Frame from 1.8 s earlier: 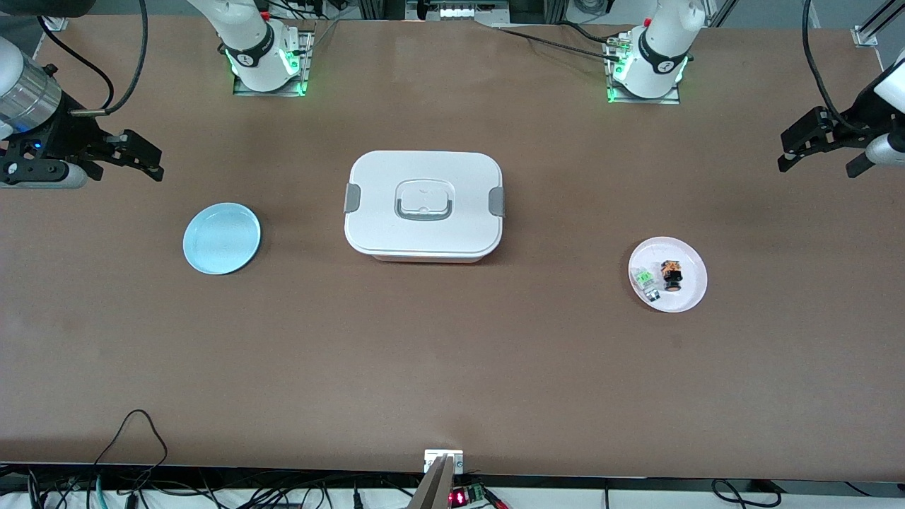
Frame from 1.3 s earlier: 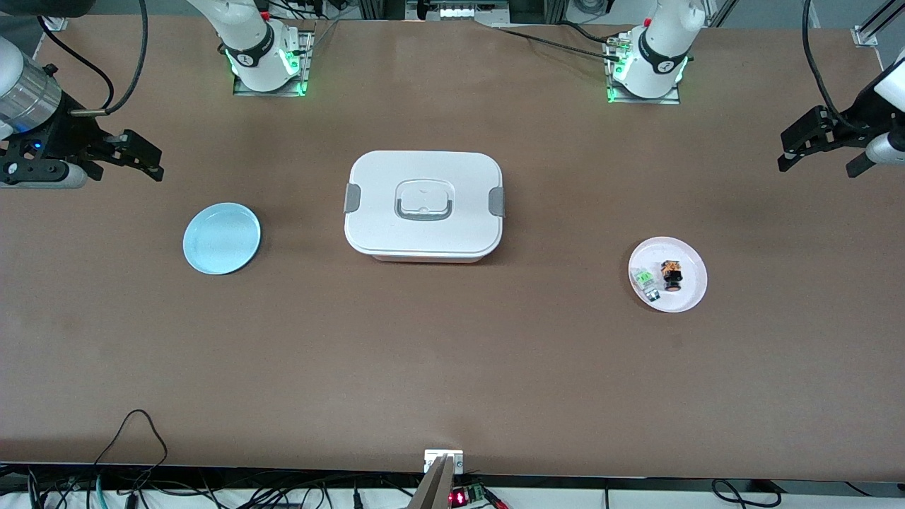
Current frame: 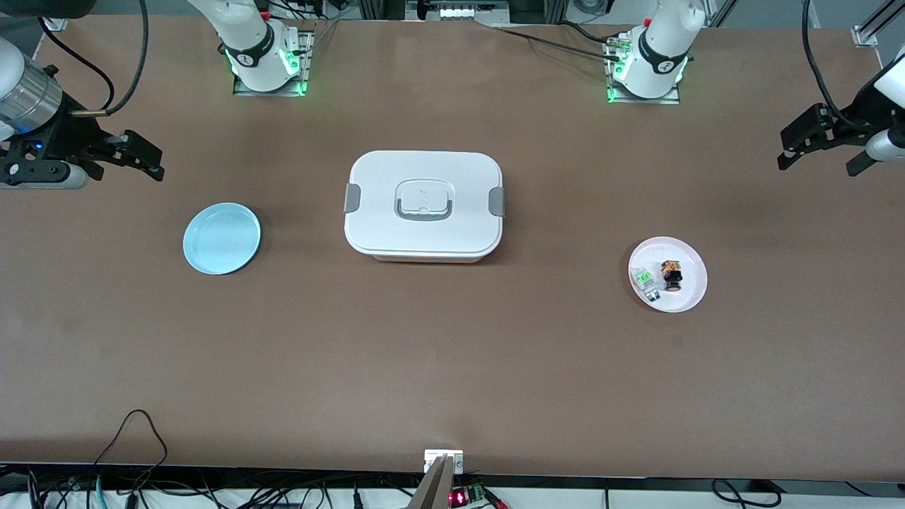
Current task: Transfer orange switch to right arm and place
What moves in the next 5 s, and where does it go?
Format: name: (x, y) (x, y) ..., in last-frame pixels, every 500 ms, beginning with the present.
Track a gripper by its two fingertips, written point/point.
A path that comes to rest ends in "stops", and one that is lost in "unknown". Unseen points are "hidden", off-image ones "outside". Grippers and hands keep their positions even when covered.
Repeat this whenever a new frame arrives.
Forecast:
orange and black switch: (672, 274) (672, 274) (672, 274) (672, 274) (672, 274) (672, 274) (672, 274) (672, 274) (670, 272) (623, 241) (522, 182)
robot's left gripper: (781, 165)/(845, 171) (759, 172)/(820, 179) (718, 195)/(768, 210) (704, 216)/(737, 248) (688, 234)/(704, 271) (677, 248)/(686, 284) (669, 253)/(677, 289) (665, 257)/(673, 291) (670, 268)/(678, 295) (618, 228)/(624, 259) (532, 178)/(531, 214)
robot's right gripper: (102, 173)/(157, 174) (102, 173)/(157, 174) (102, 173)/(157, 174) (102, 173)/(158, 174) (102, 173)/(158, 174) (104, 173)/(159, 174) (104, 177)/(160, 178) (108, 180)/(164, 180) (108, 180)/(164, 180) (114, 180)/(169, 180) (129, 177)/(181, 175)

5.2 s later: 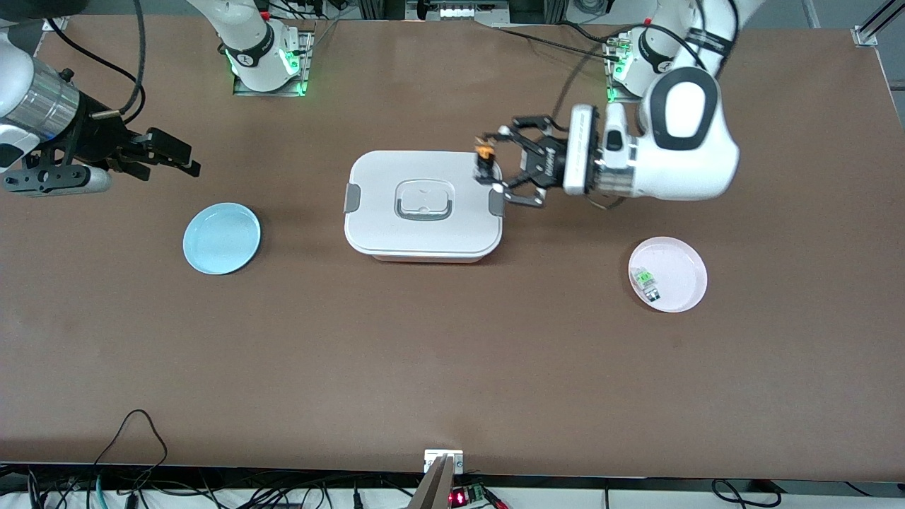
orange and black switch: (485, 161) (395, 105) (339, 82) (308, 79) (293, 80) (294, 83) (295, 85) (295, 86) (296, 86) (290, 99) (262, 145)
robot's left gripper: (487, 144)/(483, 183) (388, 78)/(385, 124) (334, 58)/(335, 106) (301, 54)/(304, 103) (286, 53)/(290, 102) (286, 56)/(290, 105) (286, 57)/(290, 105) (286, 58)/(291, 106) (288, 50)/(295, 113) (366, 116)/(384, 184) (534, 214)/(564, 271)
robot's right gripper: (146, 173)/(193, 171) (192, 148)/(206, 140) (227, 135)/(213, 127) (267, 117)/(252, 111) (280, 92)/(267, 85) (292, 75)/(280, 67) (309, 78)/(301, 71) (313, 76)/(310, 74) (313, 77)/(309, 75) (312, 80)/(310, 77) (264, 146)/(274, 136)

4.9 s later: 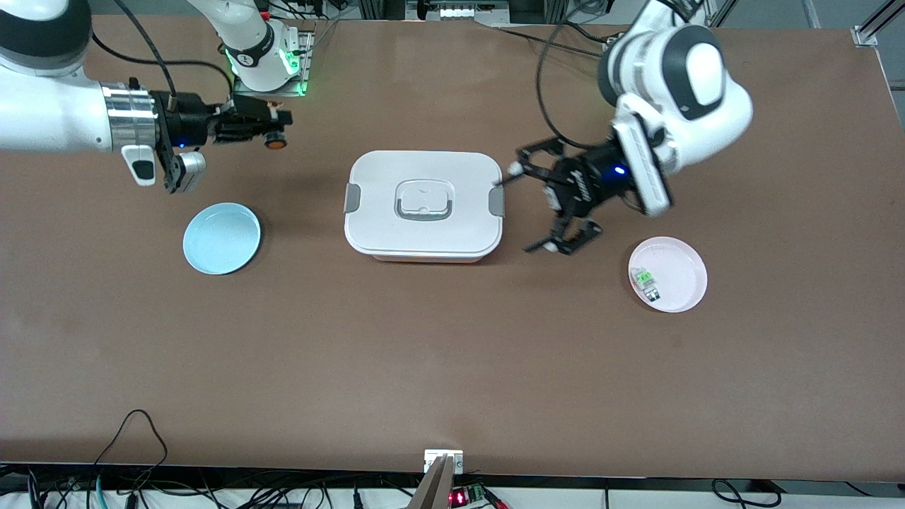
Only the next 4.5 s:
orange and black switch: (277, 130) (220, 189) (212, 216) (217, 233) (225, 240) stops
robot's left gripper: (497, 190)/(523, 250) (662, 276)/(703, 322) (733, 264)/(776, 306) (750, 223)/(801, 259) (728, 179)/(789, 196) (738, 177)/(799, 188) (754, 172)/(814, 180) (753, 177)/(812, 178) (766, 179)/(825, 179) (767, 184)/(826, 184)
robot's right gripper: (283, 125)/(290, 117) (210, 192)/(222, 177) (197, 229)/(204, 213) (208, 242)/(214, 227) (216, 247)/(221, 233) (206, 258)/(220, 226) (187, 255)/(214, 224) (149, 228)/(190, 209) (100, 186)/(150, 174) (66, 159)/(120, 160)

